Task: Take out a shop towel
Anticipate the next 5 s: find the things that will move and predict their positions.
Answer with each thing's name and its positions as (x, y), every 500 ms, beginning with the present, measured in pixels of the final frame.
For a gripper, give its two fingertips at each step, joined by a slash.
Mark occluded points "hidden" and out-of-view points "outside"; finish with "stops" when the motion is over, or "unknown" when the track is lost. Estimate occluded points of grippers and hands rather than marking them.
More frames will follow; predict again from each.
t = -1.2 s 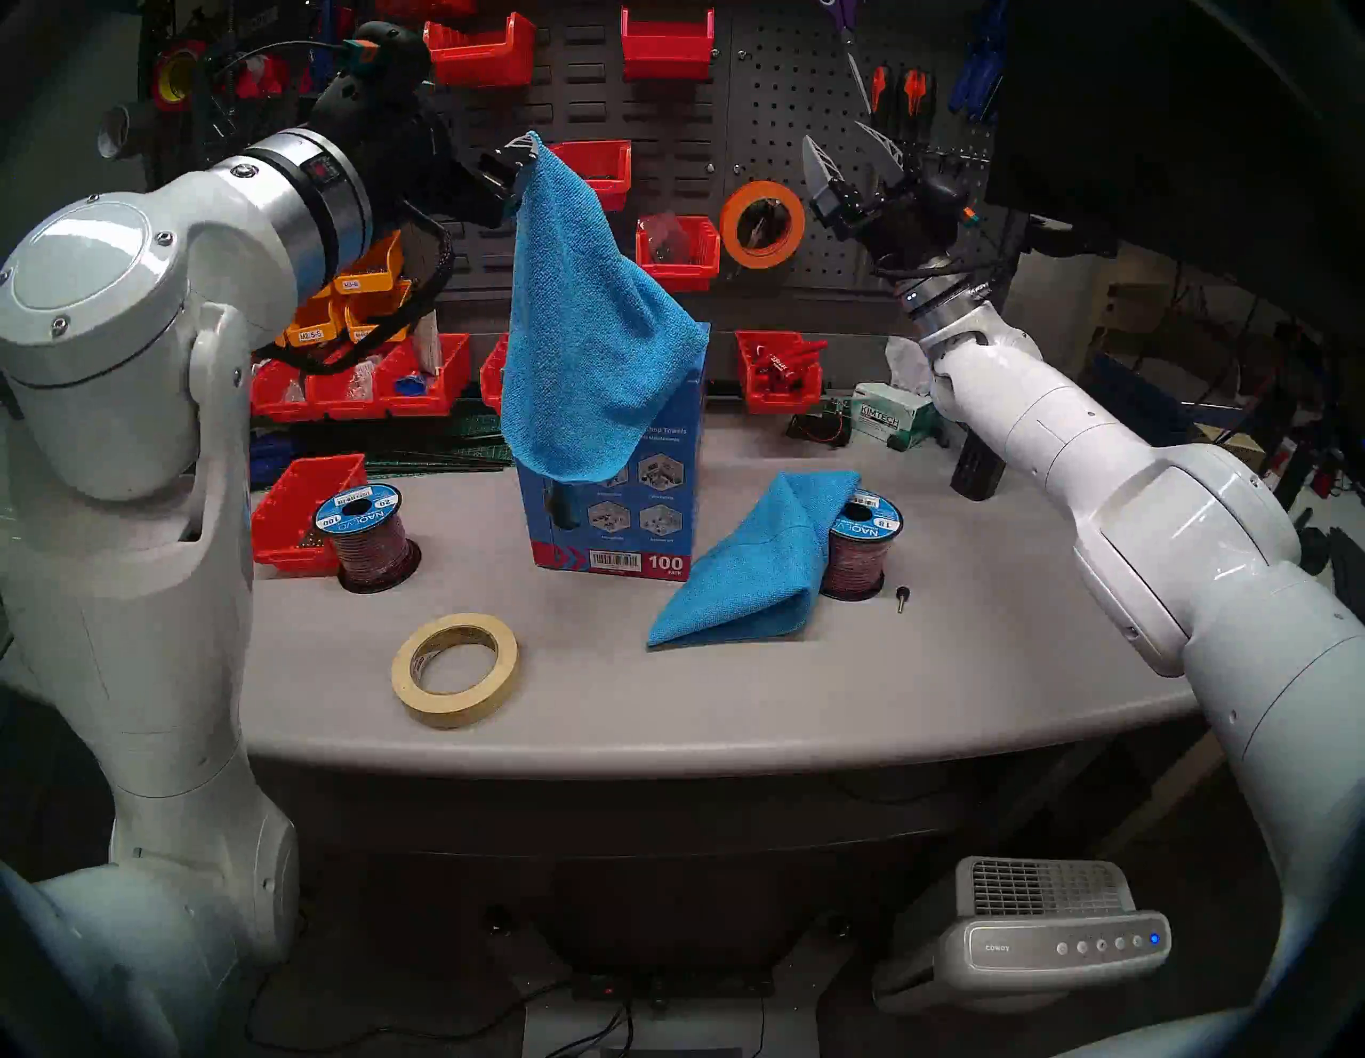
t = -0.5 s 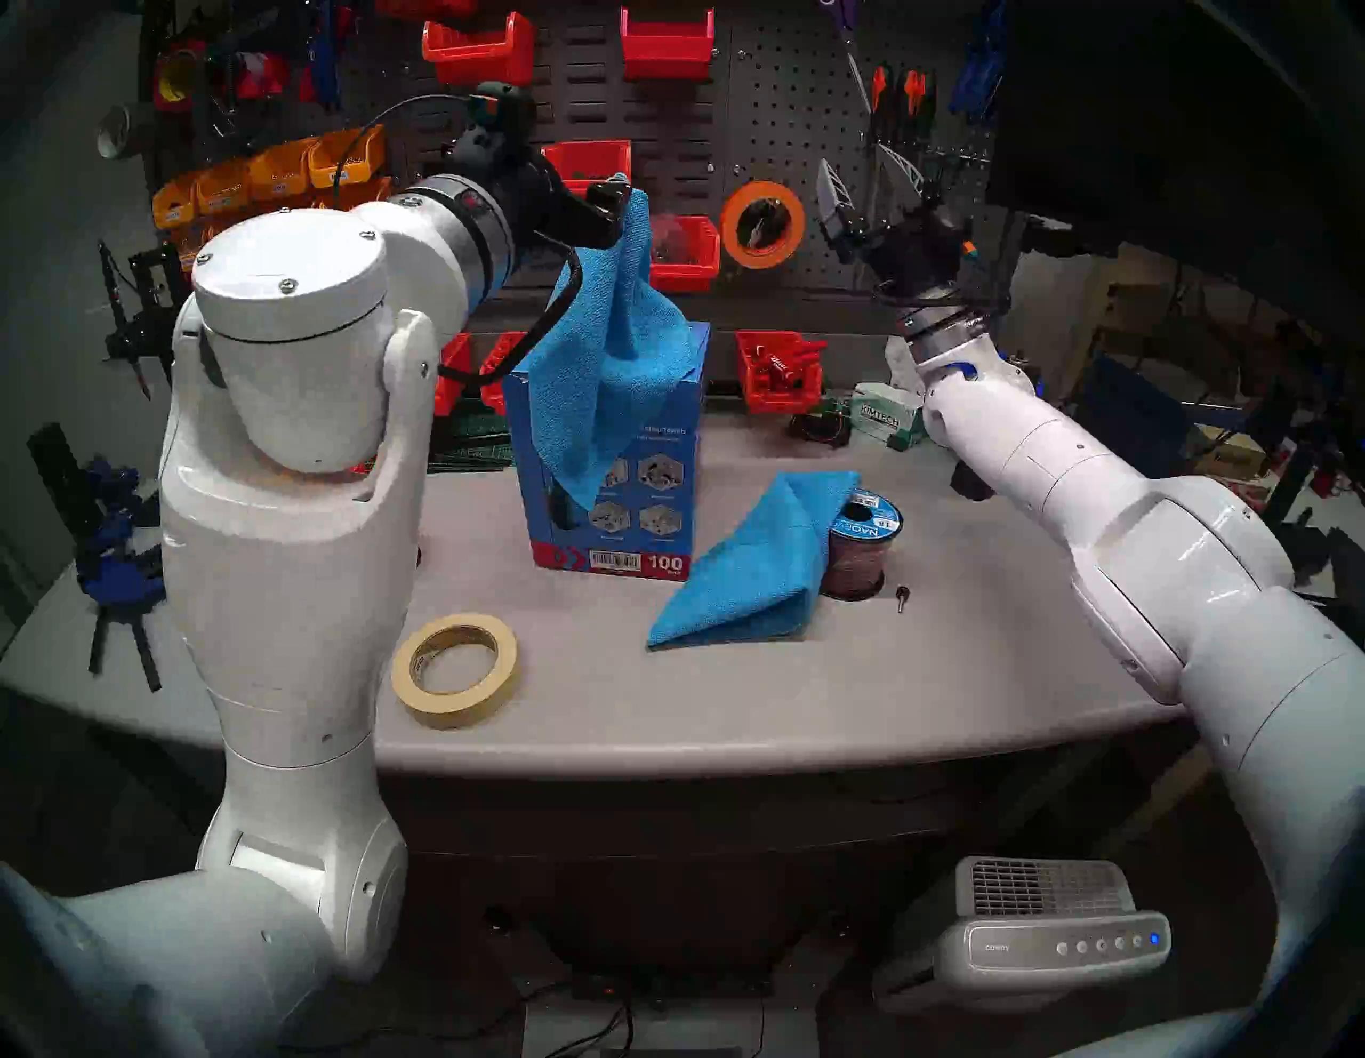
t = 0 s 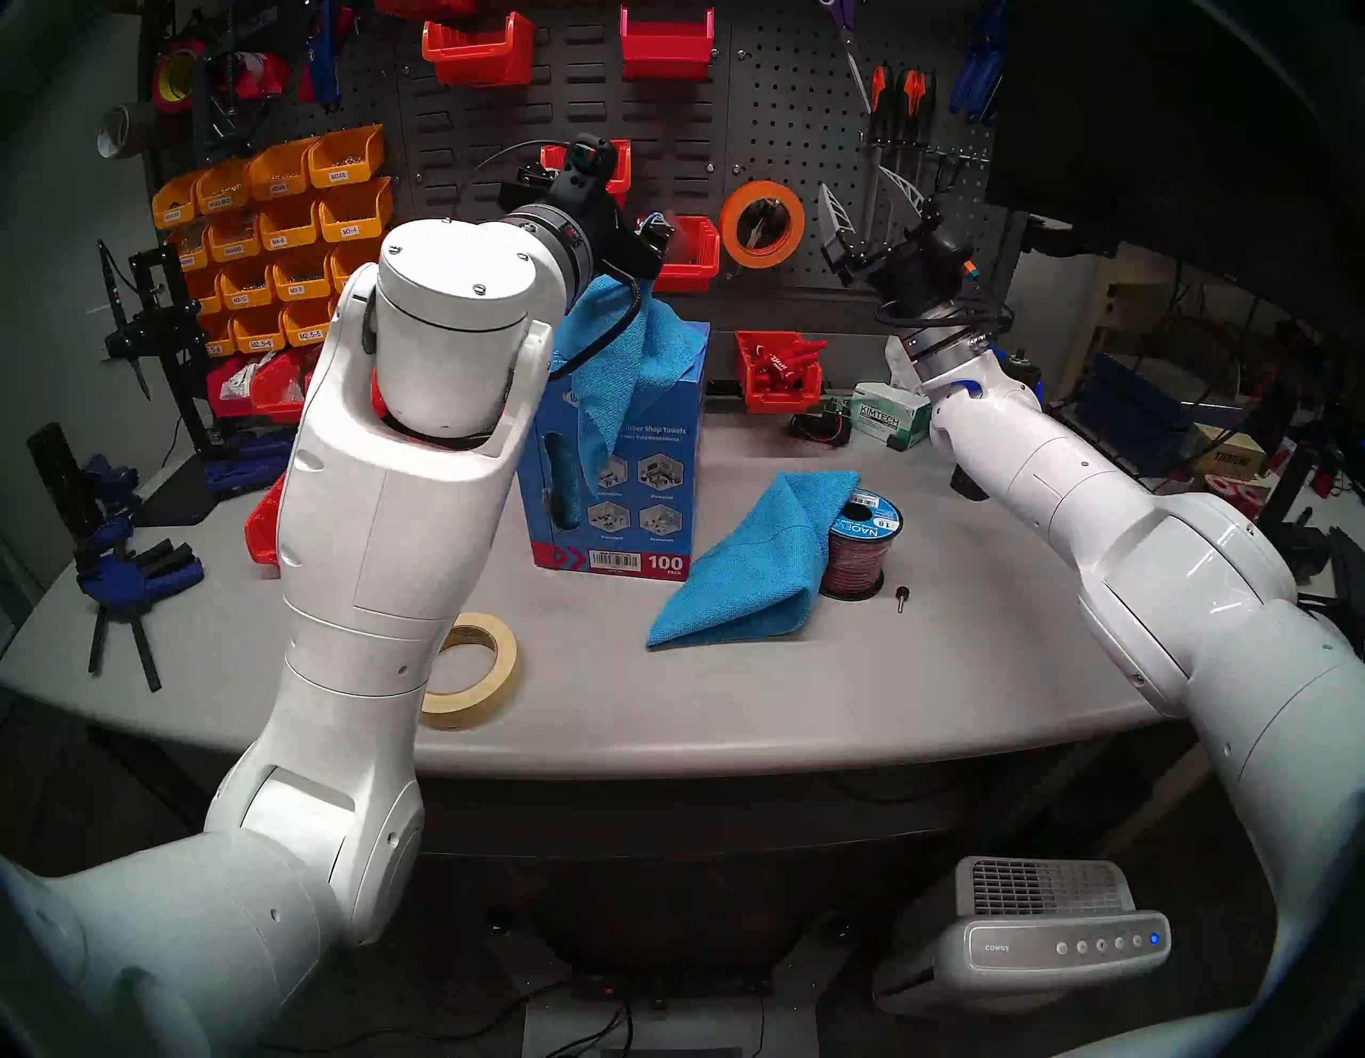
robot's left gripper: (570, 183)/(648, 221) (599, 145)/(668, 209) (586, 153)/(642, 233) (600, 196)/(634, 280) (476, 44)/(540, 117) (428, 118)/(505, 178) (367, 202)/(453, 245) (222, 304)/(311, 314) (162, 351)/(249, 338) (236, 371)/(319, 354) (299, 365)/(377, 348)
robot's right gripper: (898, 197)/(846, 217) (892, 202)/(841, 225) (890, 204)/(839, 228) (913, 207)/(862, 229) (925, 213)/(874, 236) (894, 217)/(843, 244) (905, 173)/(853, 201) (857, 131)/(802, 166) (813, 134)/(759, 176) (820, 215)/(771, 259) (845, 238)/(797, 284)

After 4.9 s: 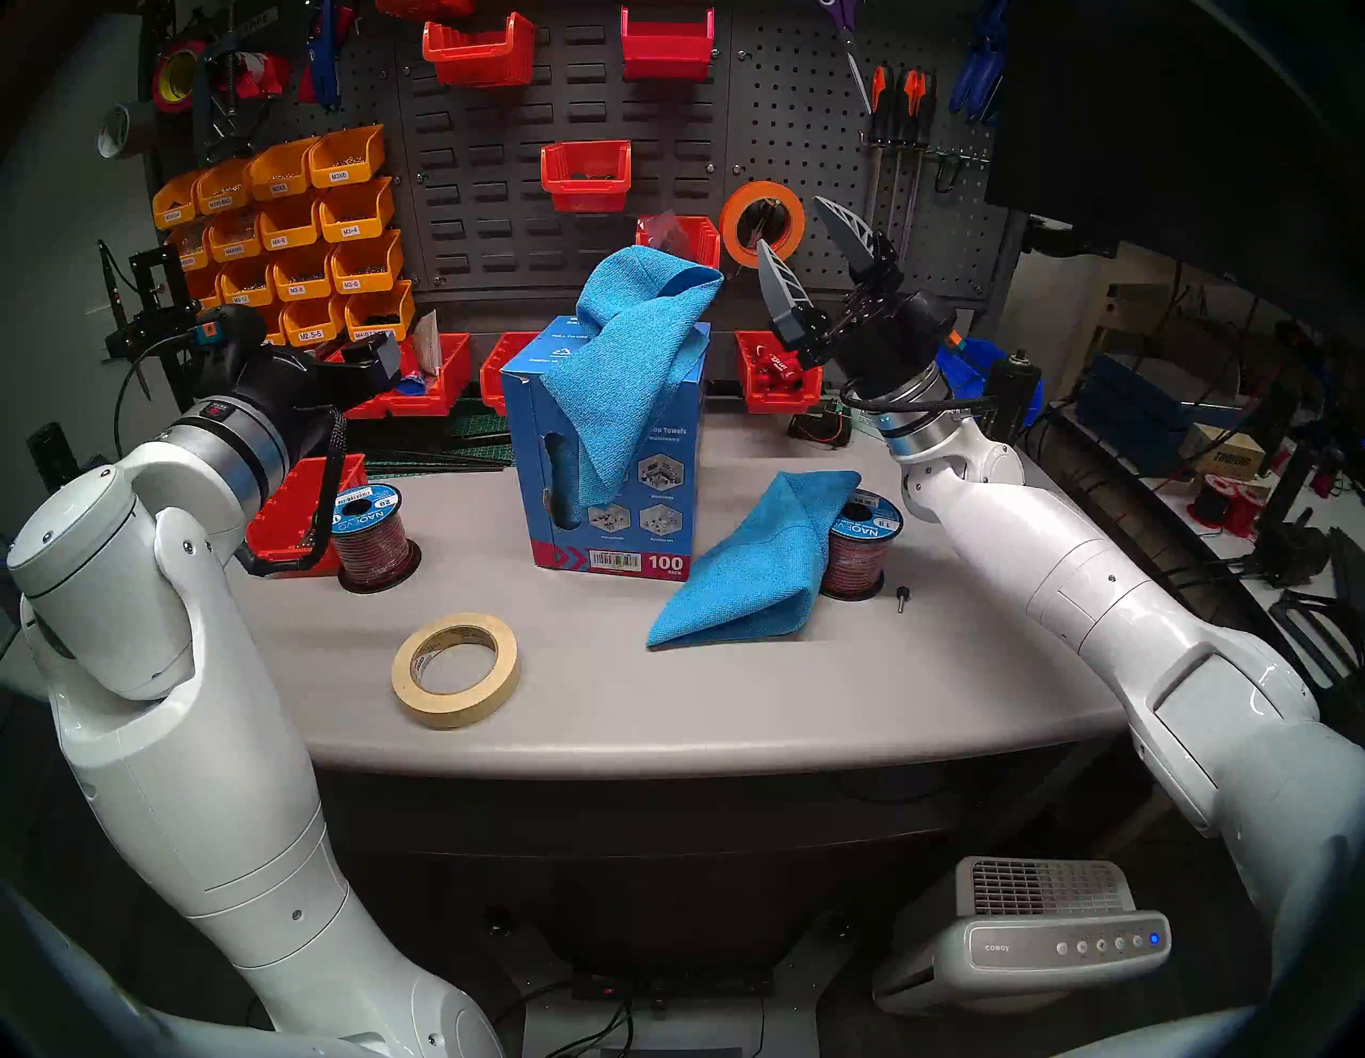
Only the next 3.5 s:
robot's left gripper: (289, 367)/(369, 350) (322, 359)/(398, 342) (319, 361)/(393, 344) (312, 364)/(383, 346) (309, 362)/(378, 344) (321, 362)/(388, 346) (322, 369)/(386, 357) (322, 380)/(383, 370)
robot's right gripper: (840, 239)/(792, 284) (862, 232)/(814, 281) (901, 212)/(851, 262) (931, 251)/(883, 295) (951, 260)/(903, 300) (960, 265)/(911, 302) (961, 267)/(912, 302) (974, 261)/(923, 290)

